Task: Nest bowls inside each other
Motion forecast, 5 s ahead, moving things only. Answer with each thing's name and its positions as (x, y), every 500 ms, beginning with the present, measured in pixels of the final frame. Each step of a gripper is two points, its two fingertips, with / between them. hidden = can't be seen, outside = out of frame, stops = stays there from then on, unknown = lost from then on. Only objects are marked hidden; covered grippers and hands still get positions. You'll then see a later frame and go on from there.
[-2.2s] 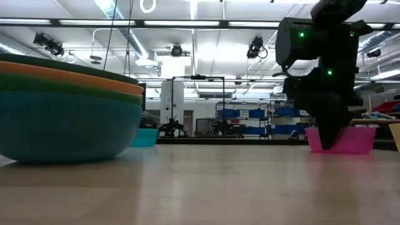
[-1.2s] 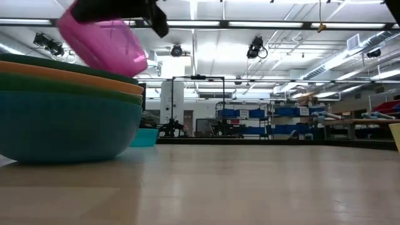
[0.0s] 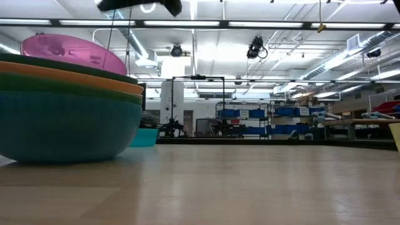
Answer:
translucent yellow bowl: (396, 137) (396, 137) (396, 137) (396, 137) (396, 137) (335, 103) (186, 15) (102, 45) (78, 79) stops
robot's left gripper: outside outside outside outside outside outside outside outside outside outside (140, 50)/(139, 48)
robot's right gripper: outside/(100, 11) (92, 39)/(105, 50) (276, 51)/(278, 50) outside outside outside outside (77, 28)/(77, 28) (74, 26)/(86, 39) (210, 9)/(213, 10) outside

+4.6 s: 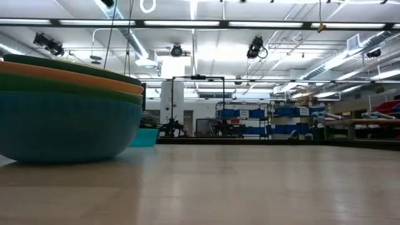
translucent turquoise bowl: (138, 137) (138, 137) (138, 137) (138, 137) (138, 137) (138, 137) (138, 137) (138, 137) (135, 112) (130, 69) (126, 26)
robot's left gripper: (111, 6)/(112, 5) (140, 57)/(139, 54) (132, 86)/(128, 83) (127, 109)/(123, 107) (129, 111)/(126, 109) (108, 124)/(102, 120) (105, 116)/(100, 111) (125, 124)/(119, 121) (130, 134)/(124, 132) (127, 117)/(127, 117) outside
robot's right gripper: (236, 1)/(238, 3) outside (317, 55)/(320, 54) (304, 60)/(308, 60) (293, 61)/(297, 61) (289, 62)/(293, 62) (277, 66)/(282, 66) (273, 67)/(278, 67) stops

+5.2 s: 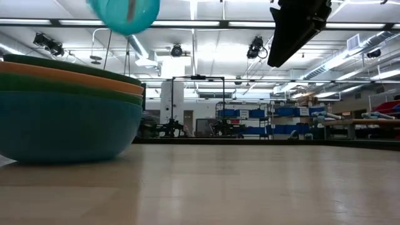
translucent turquoise bowl: (124, 9) (99, 38) (86, 55) (81, 66) (78, 74) (120, 87) (156, 97) (161, 98) stops
large blue bowl: (66, 127) (66, 127) (66, 127) (66, 127) (66, 127) (114, 130) (154, 132) (160, 133) stops
light green bowl: (66, 111) (66, 111) (66, 111) (66, 111) (66, 111) (115, 117) (155, 122) (160, 122) stops
orange bowl: (68, 101) (68, 101) (68, 101) (68, 101) (68, 101) (116, 109) (155, 115) (161, 116) stops
dark green bowl: (71, 91) (73, 91) (73, 91) (73, 91) (72, 91) (118, 101) (156, 108) (161, 108) stops
robot's left gripper: outside (65, 46)/(65, 46) (58, 40)/(46, 30) outside outside (50, 126)/(41, 128) (123, 103)/(121, 105) outside outside outside outside
robot's right gripper: (270, 67)/(274, 67) (270, 66)/(274, 66) (268, 65)/(272, 65) (268, 65)/(272, 65) (267, 63)/(271, 64) (266, 63)/(270, 64) (264, 61)/(267, 62) outside outside outside outside

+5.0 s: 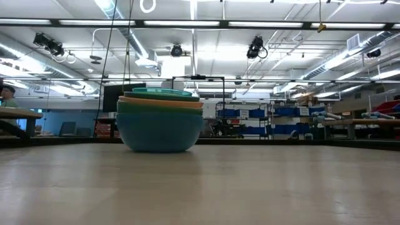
robot's left gripper: outside outside outside outside (100, 35)/(94, 30) (102, 56)/(98, 52) stops
robot's right gripper: outside outside outside outside/(322, 4) (328, 10)/(319, 19) (332, 41)/(322, 47) stops

